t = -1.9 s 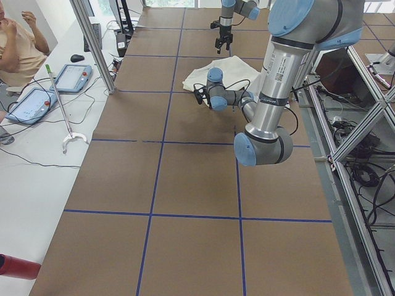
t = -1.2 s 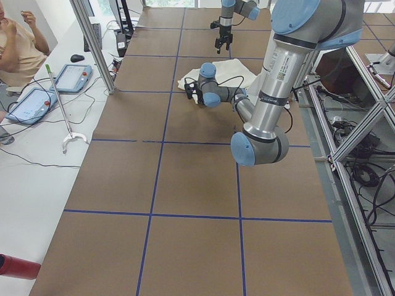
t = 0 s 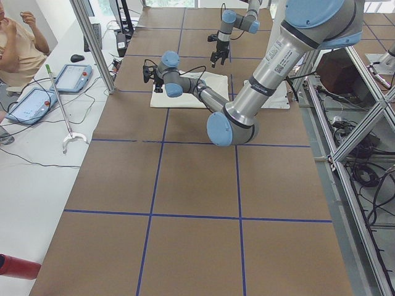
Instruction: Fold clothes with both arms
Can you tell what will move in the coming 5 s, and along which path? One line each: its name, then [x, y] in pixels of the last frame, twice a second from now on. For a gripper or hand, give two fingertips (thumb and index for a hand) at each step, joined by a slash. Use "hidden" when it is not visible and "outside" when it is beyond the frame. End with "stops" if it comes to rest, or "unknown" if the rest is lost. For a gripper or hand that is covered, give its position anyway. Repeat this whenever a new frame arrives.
hand on the left: [3, 21]/[5, 17] [3, 21]/[5, 17] [3, 21]/[5, 17] [3, 20]/[6, 17] [3, 20]/[6, 17] [4, 20]/[6, 17] [6, 21]/[9, 18] [8, 23]/[11, 19] [11, 23]/[15, 20] [15, 24]/[20, 21] [19, 24]/[24, 22]
robot's left gripper: [154, 92]/[153, 85] [161, 89]/[160, 81] [161, 89]/[161, 81] [162, 89]/[161, 82] [162, 90]/[161, 82] [162, 90]/[161, 82] [171, 91]/[169, 83] [206, 95]/[203, 88] [226, 105]/[222, 98] [230, 107]/[227, 101] [232, 107]/[229, 103]
robot's right gripper: [212, 67]/[220, 65] [218, 78]/[226, 75] [217, 79]/[223, 76] [217, 78]/[223, 76] [219, 79]/[224, 77] [222, 78]/[223, 78] [223, 76]/[223, 76] stops

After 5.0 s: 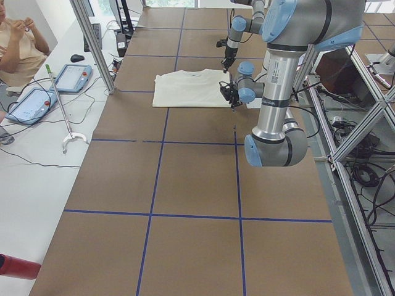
cream shirt: [192, 89] [193, 88] [193, 87] [197, 86] [195, 86] [193, 86] [190, 86] [187, 86] [184, 86] [179, 84] [174, 83]
hand on the left: [19, 24]/[24, 22] [20, 24]/[25, 22] [20, 24]/[25, 22] [19, 23]/[23, 21] [15, 23]/[19, 21] [10, 23]/[15, 22] [8, 23]/[13, 20] [7, 23]/[12, 20] stops
hand on the right: [25, 23]/[24, 20] [25, 23]/[24, 20] [25, 23]/[24, 20] [24, 23]/[23, 20] [21, 23]/[20, 21] [19, 24]/[17, 22] [17, 25]/[16, 22] stops
robot's left gripper: [232, 107]/[229, 103] [230, 105]/[230, 105] [232, 92]/[232, 92] [234, 81]/[234, 81] [227, 83]/[227, 83] [219, 85]/[219, 85] [207, 91]/[207, 91] [197, 97]/[197, 97] [189, 98]/[189, 98] [182, 94]/[182, 94] [181, 81]/[181, 80]
robot's right gripper: [224, 73]/[224, 73] [224, 73]/[224, 73] [225, 70]/[225, 70] [222, 58]/[222, 58] [211, 56]/[211, 56] [206, 57]/[206, 57] [199, 58]/[199, 58] [192, 62]/[192, 62] [183, 65]/[184, 65] [178, 64]/[178, 64] [179, 57]/[179, 57]

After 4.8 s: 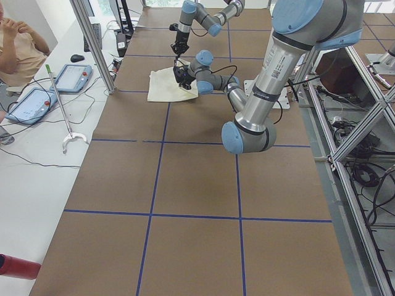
cream shirt: [175, 83] [173, 83] [172, 83] [170, 83] [169, 83] [167, 83] stops
robot's left gripper: [180, 85]/[180, 85] [183, 77]/[183, 77] [179, 78]/[179, 78] [172, 81]/[172, 80] [166, 84]/[166, 83] [160, 85]/[160, 85] [156, 88]/[156, 88] [152, 90]/[152, 86] [153, 92]/[153, 88] [162, 95]/[162, 95] [168, 95]/[168, 95]
robot's right gripper: [177, 60]/[177, 60] [180, 53]/[180, 53] [174, 53]/[174, 53] [168, 56]/[169, 56] [164, 60]/[164, 60] [162, 63]/[162, 63] [160, 65]/[160, 65] stops

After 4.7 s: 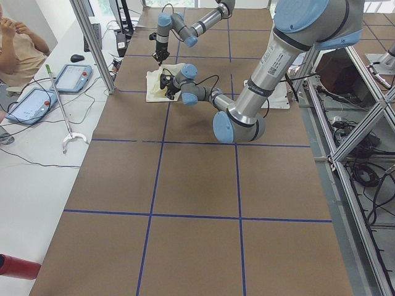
robot's left gripper: [165, 96]/[165, 95] [169, 93]/[169, 93] [173, 92]/[173, 92] [178, 95]/[178, 95] [180, 94]/[180, 93] [181, 91]/[181, 91] [179, 93]/[180, 90] [178, 91]/[180, 88] [178, 91]/[182, 87] [178, 93]/[182, 90] [177, 94]/[181, 91]

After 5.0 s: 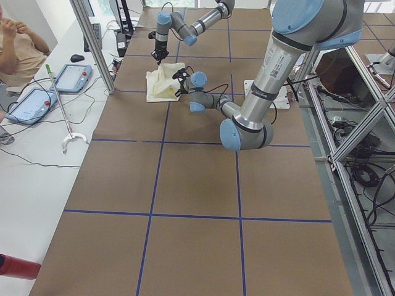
robot's left gripper: [177, 94]/[181, 91] [178, 93]/[179, 92] [180, 95]/[180, 94] [182, 96]/[182, 96] [185, 95]/[185, 94] [185, 95]/[190, 90] [176, 99]/[181, 93] [164, 96]/[168, 91] [158, 95]/[163, 90] [149, 99]/[153, 94] [144, 123]/[147, 118]
robot's right gripper: [159, 65]/[159, 65] [159, 65]/[159, 65] [159, 65]/[159, 65] [160, 66]/[160, 66] [159, 66]/[159, 66] [159, 66]/[159, 66] [158, 66]/[159, 66] [158, 66]/[159, 66] [156, 66]/[161, 65] [150, 57]/[160, 53] [153, 35]/[159, 32]

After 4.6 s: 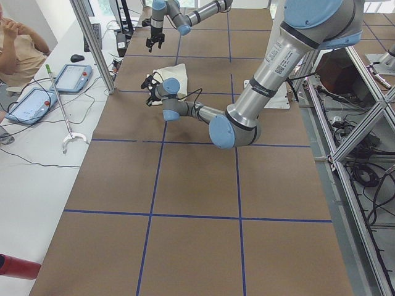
robot's left gripper: [148, 101]/[152, 96] [143, 126]/[147, 121] [134, 164]/[139, 156] [130, 191]/[138, 179] [144, 192]/[155, 173] [165, 195]/[174, 175] [170, 200]/[178, 180] [171, 202]/[178, 181] [170, 201]/[178, 181] [172, 204]/[179, 183] [180, 214]/[184, 192]
robot's right gripper: [150, 54]/[159, 51] [154, 33]/[160, 29] [164, 14]/[168, 11] [180, 12]/[183, 8] [185, 12]/[187, 9] [189, 8]/[190, 4] [191, 6]/[192, 2] [195, 7]/[194, 3] stops

